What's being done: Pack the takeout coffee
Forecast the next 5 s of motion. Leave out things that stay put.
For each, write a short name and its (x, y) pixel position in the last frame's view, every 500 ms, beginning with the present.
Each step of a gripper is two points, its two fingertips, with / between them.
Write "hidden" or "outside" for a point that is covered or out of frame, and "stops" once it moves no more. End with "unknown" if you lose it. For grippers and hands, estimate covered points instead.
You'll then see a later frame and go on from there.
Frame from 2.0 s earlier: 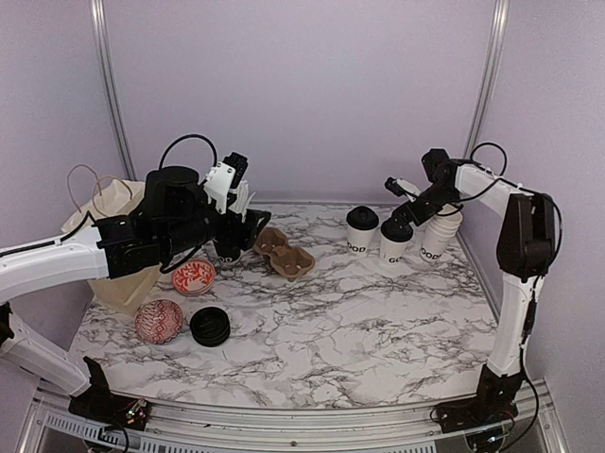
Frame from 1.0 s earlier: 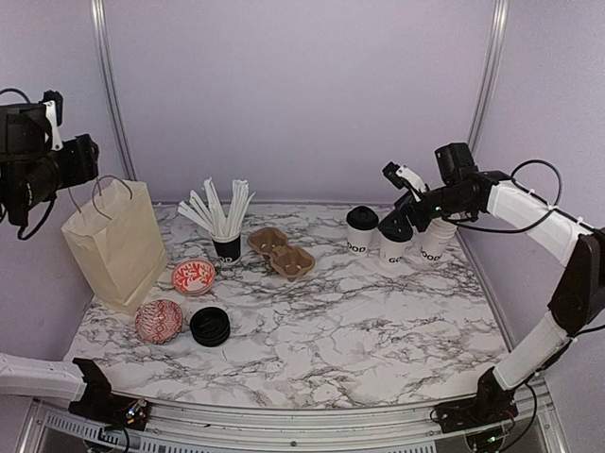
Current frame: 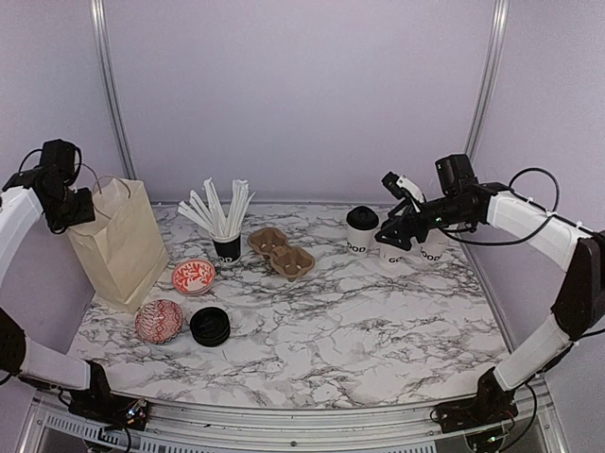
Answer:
cream paper bag: (119, 245) (125, 242) (125, 242) (104, 221) (134, 105) (214, 126) (196, 163) (196, 176) (198, 184) (235, 222) (284, 282)
brown cardboard cup carrier: (281, 253) (281, 253) (281, 253) (281, 253) (281, 253) (281, 253) (281, 253) (289, 259) (303, 271) (349, 298) (387, 310)
robot's left gripper: (68, 219)/(89, 214) (70, 212)/(91, 208) (80, 209)/(97, 207) (79, 189)/(79, 189) (72, 100)/(72, 100) (137, 97)/(137, 97) (136, 133)/(136, 133) (133, 146)/(133, 146) (138, 152)/(138, 152) (186, 176)/(186, 176) (258, 227)/(258, 227)
robot's right gripper: (376, 238)/(389, 217) (375, 241)/(386, 221) (373, 244)/(384, 225) (373, 245)/(384, 226) (372, 246)/(383, 228) (373, 240)/(384, 224) (313, 253)/(319, 242) (299, 270)/(302, 264) (320, 290)/(322, 284) (374, 323)/(376, 317) (417, 315)/(420, 309)

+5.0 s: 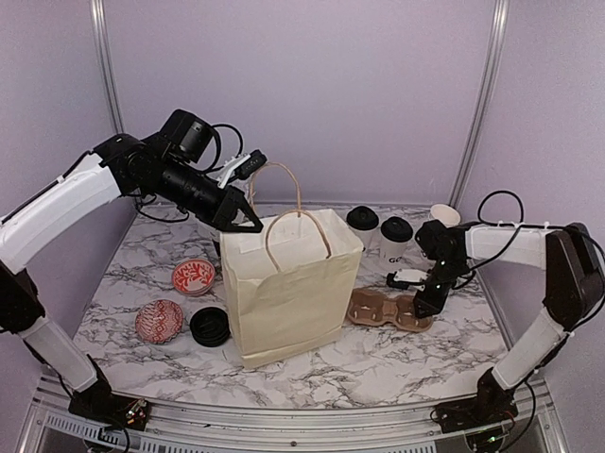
cream paper bag: (287, 286) (307, 295) (313, 299) (315, 300) stops
brown cardboard cup carrier: (389, 310) (407, 309) (411, 309) (411, 309) (411, 309) (411, 309) (405, 278) (385, 208) (356, 192) (327, 228) (308, 263)
robot's left gripper: (259, 228)/(259, 228) (286, 243)/(286, 243) (291, 234)/(298, 242) (269, 224)/(276, 235) (265, 232)/(273, 244) (262, 236)/(270, 248) (260, 233)/(268, 245) (252, 222)/(260, 235) (248, 218)/(257, 231) (238, 220)/(248, 233) (219, 220)/(229, 231)
robot's right gripper: (419, 315)/(422, 309) (440, 309)/(444, 301) (424, 299)/(426, 284) (412, 307)/(412, 293) (410, 311)/(410, 297) (409, 314)/(409, 302) (409, 308)/(410, 300) (393, 196)/(394, 187) (361, 205)/(355, 192) (321, 233)/(316, 221) (318, 269)/(313, 257)

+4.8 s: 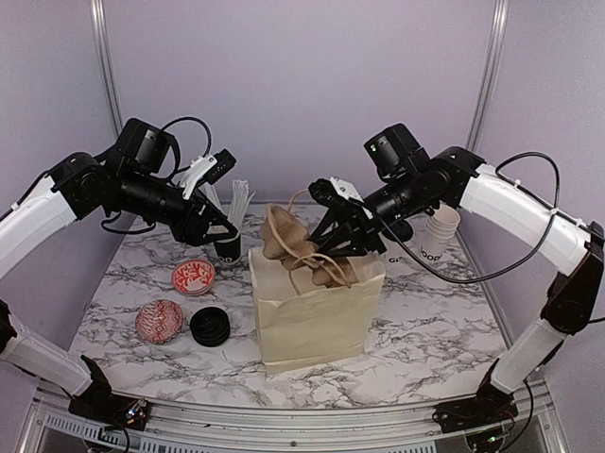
cream paper bag: (315, 302) (318, 308) (328, 308) (334, 311) (332, 318) (331, 316) (329, 318) (329, 314) (319, 324) (314, 324) (303, 296)
brown cardboard cup carrier: (307, 251) (308, 288) (318, 295) (324, 299) hidden hidden hidden hidden (303, 312) (303, 309) (300, 296)
robot's left gripper: (225, 221)/(235, 233) (216, 219)/(226, 230) (221, 226)/(232, 237) (224, 228)/(234, 238) (224, 233)/(234, 243) (227, 236)/(237, 246) (267, 207)/(277, 222) (317, 220)/(319, 222) (324, 237)/(324, 237) (331, 286)/(331, 286) (305, 212)/(305, 212)
robot's right gripper: (315, 257)/(310, 245) (323, 298)/(318, 286) (334, 306)/(330, 294) (331, 311)/(328, 299) (330, 341)/(327, 329) (330, 347)/(323, 321) (332, 298)/(321, 258) (386, 226)/(383, 193) (399, 219)/(407, 201) (395, 220)/(403, 202) (398, 219)/(402, 200)

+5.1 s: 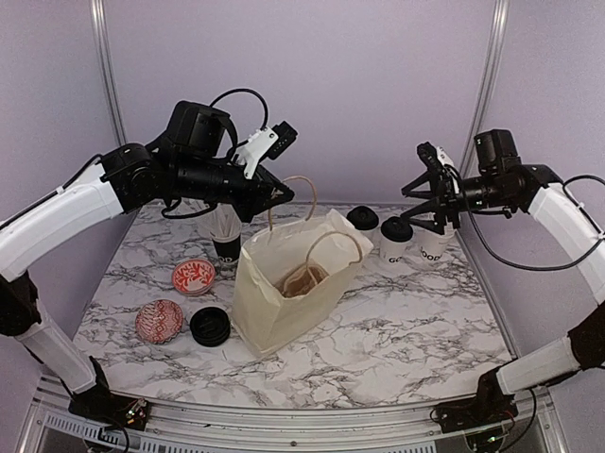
cream paper bag: (294, 281) (283, 282) (282, 282) (284, 248) (305, 250) (295, 298) stops
brown cardboard cup carrier: (298, 290) hidden hidden hidden hidden (291, 326) hidden hidden hidden hidden hidden
robot's left gripper: (293, 198)/(293, 198) (275, 190)/(289, 200) (245, 180)/(261, 187) (275, 169)/(275, 169) (287, 148)/(287, 148) (264, 173)/(294, 185) (219, 180)/(249, 197) (220, 217)/(246, 234) (220, 218)/(246, 235) stops
robot's right gripper: (401, 218)/(403, 194) (366, 249)/(357, 215) (316, 241)/(313, 227) (318, 216)/(318, 216) (332, 189)/(332, 189) (340, 238)/(334, 197) (376, 206)/(384, 178) (395, 219)/(409, 205) (392, 229)/(407, 215) (390, 234)/(406, 220) (392, 235)/(404, 224)

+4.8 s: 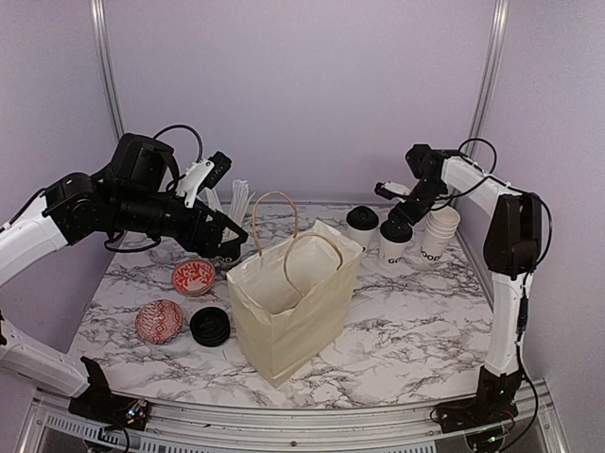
cream paper bag: (292, 300) (292, 300) (292, 300) (292, 300) (292, 300) (292, 301) (293, 301) (293, 302) (303, 301) (305, 298) (303, 295)
white coffee cup with black lid: (394, 243) (401, 257) (398, 289) (399, 300) (401, 309) (384, 275) (365, 237) (346, 200) (333, 229) (328, 246) (324, 250)
robot's left gripper: (220, 221)/(246, 238) (226, 226)/(250, 242) (229, 226)/(251, 242) (232, 228)/(255, 245) (234, 231)/(257, 248) (240, 238)/(261, 257) (244, 238)/(267, 255) (266, 249)/(269, 251) (285, 241)/(285, 242) (294, 233)/(295, 235) (277, 205)/(292, 223)
robot's right gripper: (391, 234)/(404, 222) (399, 243)/(411, 231) (397, 284)/(405, 266) (401, 294)/(404, 275) (405, 312)/(404, 286) (405, 302)/(405, 278) (390, 216)/(393, 189) (379, 195)/(376, 160) (360, 242)/(350, 202) (351, 254)/(343, 216) (341, 261)/(334, 224)

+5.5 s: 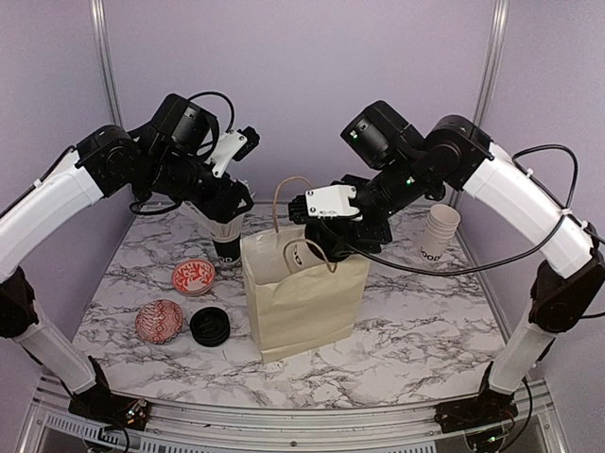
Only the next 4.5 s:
cream paper bag: (303, 293) (306, 297) (308, 301) (310, 305) (313, 320) (316, 335) stops
brown cardboard cup carrier: hidden hidden hidden (307, 323) (309, 324) (311, 326) stops
white coffee cup with black lid: (320, 250) (328, 269) (337, 287) (346, 305) (344, 308) (342, 310) hidden hidden hidden hidden
robot's left gripper: (229, 189)/(250, 205) (230, 196)/(251, 212) (227, 198)/(248, 213) (256, 217)/(275, 228) (279, 253)/(294, 260) (285, 264)/(299, 270) (289, 274)/(302, 278) (292, 284)/(304, 288) (294, 287)/(306, 290) (295, 291)/(306, 294)
robot's right gripper: (335, 253)/(329, 217) (335, 252)/(330, 216) (348, 276)/(339, 240) (369, 311)/(354, 273) (376, 334)/(362, 298) (361, 333)/(349, 297) (358, 335)/(346, 302) (351, 335)/(340, 301) (349, 332)/(338, 300) (346, 330)/(335, 298)

